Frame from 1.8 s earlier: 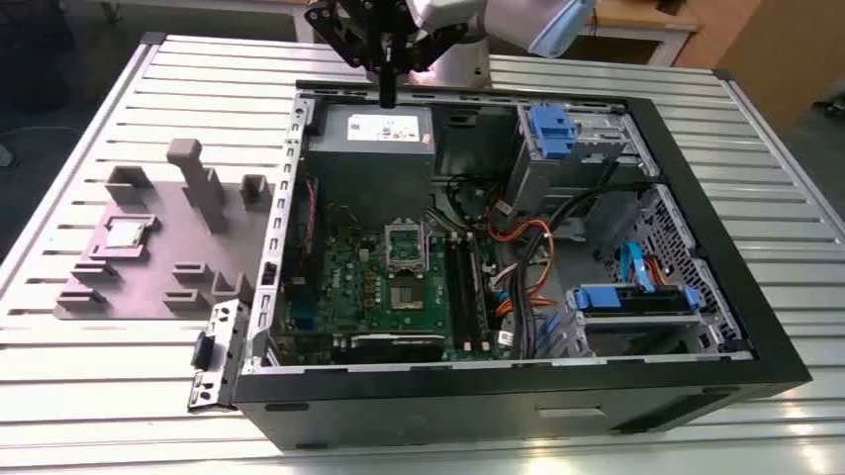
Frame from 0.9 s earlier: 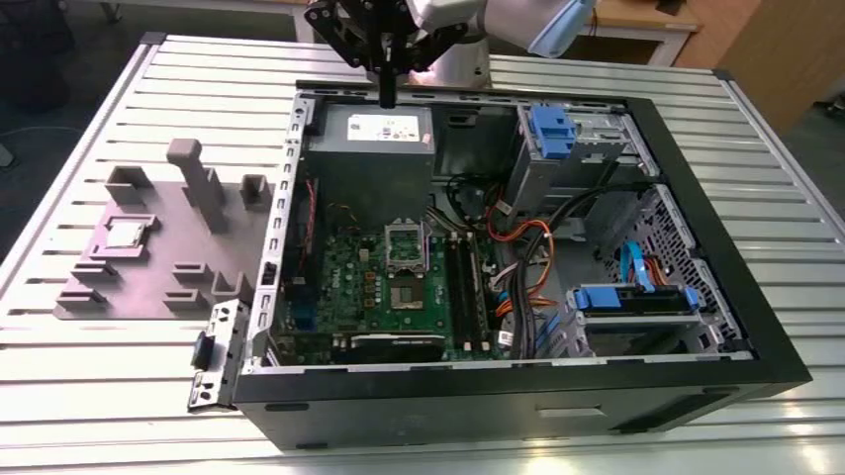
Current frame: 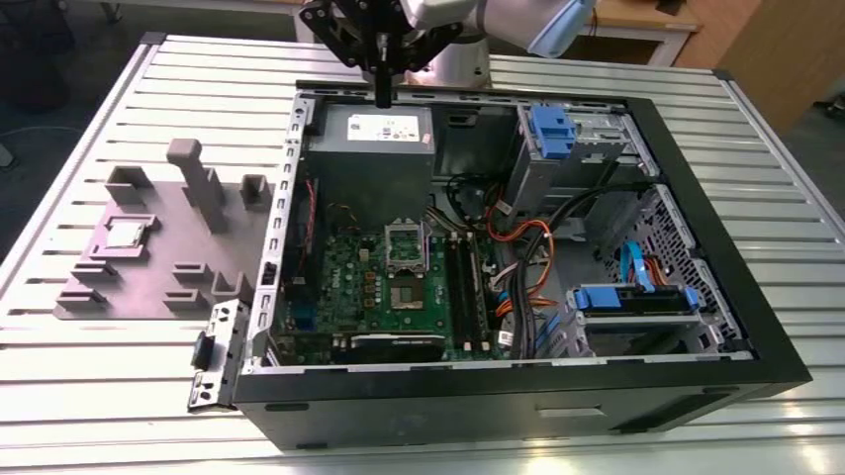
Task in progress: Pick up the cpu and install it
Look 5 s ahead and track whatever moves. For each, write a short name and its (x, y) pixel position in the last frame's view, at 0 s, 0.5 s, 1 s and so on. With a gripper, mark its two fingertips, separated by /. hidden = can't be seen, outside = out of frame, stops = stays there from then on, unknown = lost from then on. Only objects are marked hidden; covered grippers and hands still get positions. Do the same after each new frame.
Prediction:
gripper: (388, 107)/(387, 107) (385, 107)/(384, 107) (381, 107)/(380, 107) (378, 106)/(377, 106) (375, 106)/(374, 106) (372, 106)/(372, 106) (370, 107)/(370, 106) (369, 107)/(368, 107) (366, 107)/(365, 107) (360, 107)/(360, 107) (356, 107)/(355, 107)

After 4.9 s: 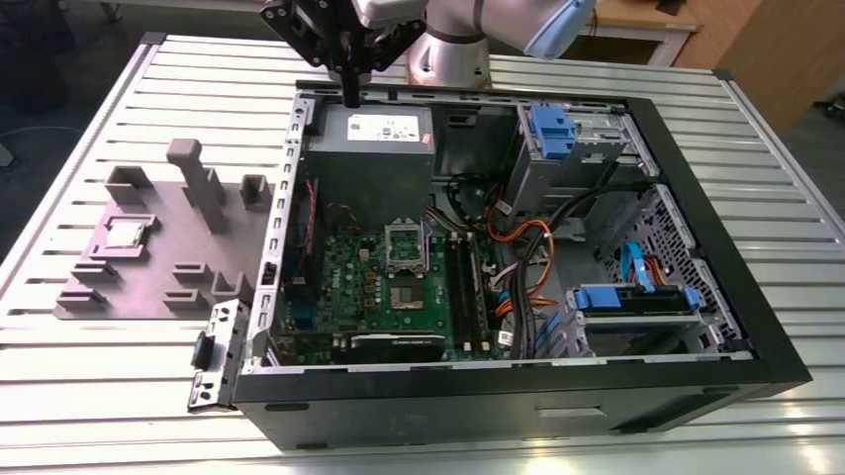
gripper: (357, 107)/(356, 107) (353, 107)/(353, 107) (351, 107)/(350, 107) (350, 108)/(349, 108) (348, 108)/(347, 108) (346, 108)/(345, 108) (344, 108)/(343, 108) (342, 108)/(341, 108) stops

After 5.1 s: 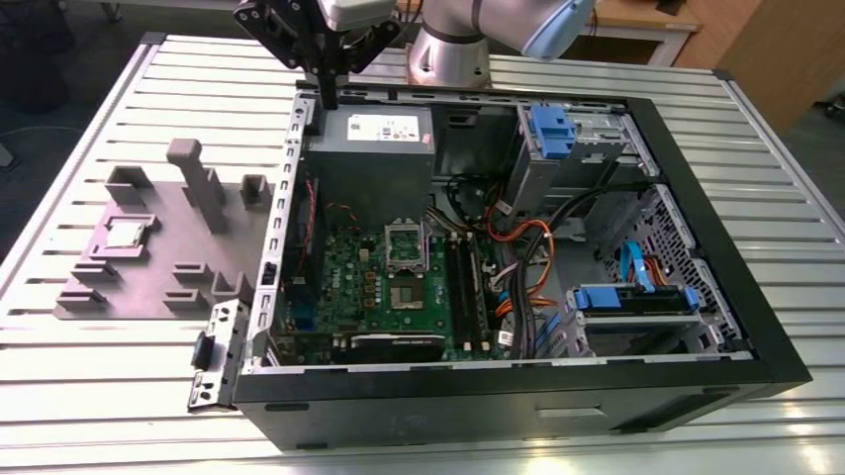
gripper: (336, 109)/(335, 109) (334, 110)/(334, 110) (333, 110)/(332, 110) (331, 111)/(330, 111) (328, 111)/(328, 111) (326, 111)/(325, 111) (323, 112)/(323, 112) (321, 112)/(320, 112) stops

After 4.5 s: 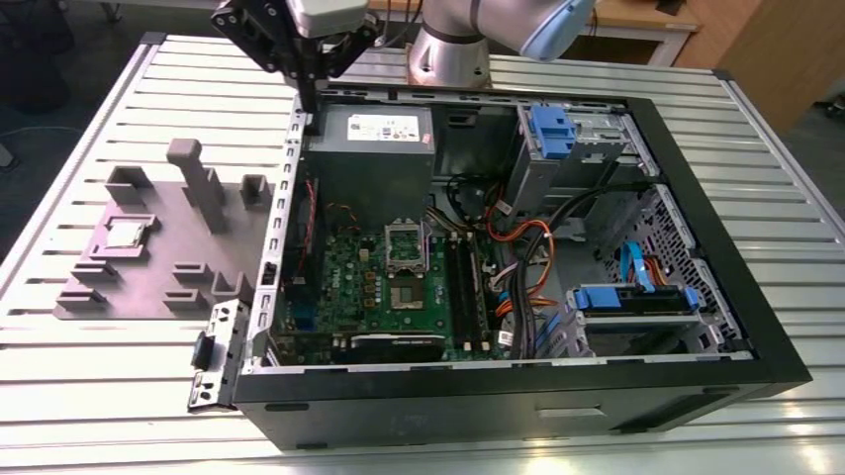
gripper: (317, 113)/(316, 113) (315, 114)/(314, 114) (313, 114)/(312, 114) (311, 114)/(311, 114) (309, 115)/(309, 115) (308, 115)/(307, 115) (306, 116)/(305, 116) (304, 116)/(303, 116) stops

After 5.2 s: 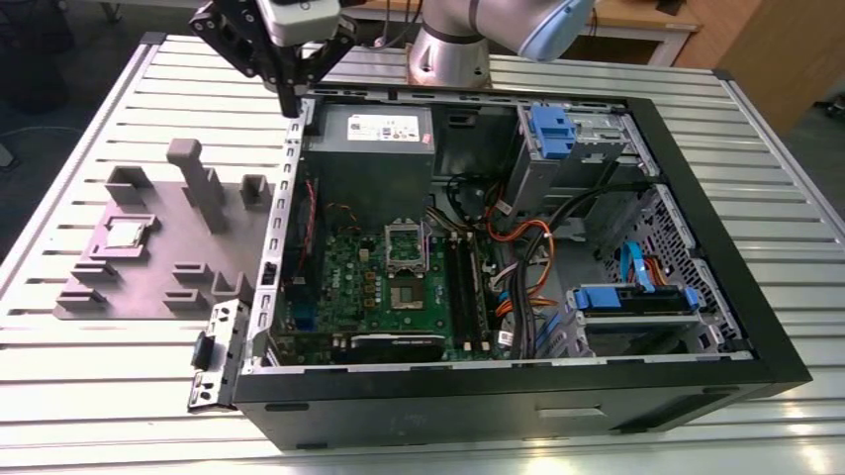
gripper: (298, 118)/(297, 118) (296, 118)/(295, 118) (293, 119)/(293, 119) (291, 119)/(290, 119) (289, 120)/(288, 120) (287, 120)/(286, 120) (285, 121)/(284, 121) (282, 121)/(282, 121) (280, 122)/(280, 121) stops

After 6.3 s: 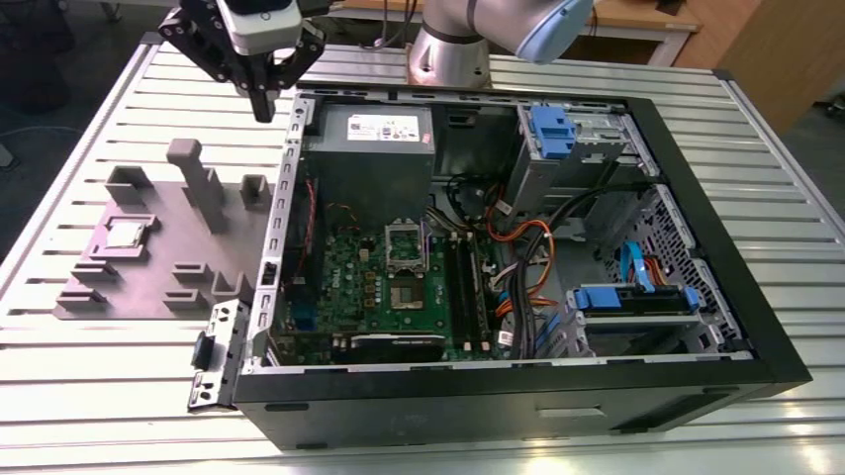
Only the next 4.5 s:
gripper: (271, 123)/(271, 123) (270, 123)/(270, 123) (255, 137)/(254, 137) (254, 137)/(254, 137) (253, 138)/(253, 138) (252, 138)/(252, 138) stops

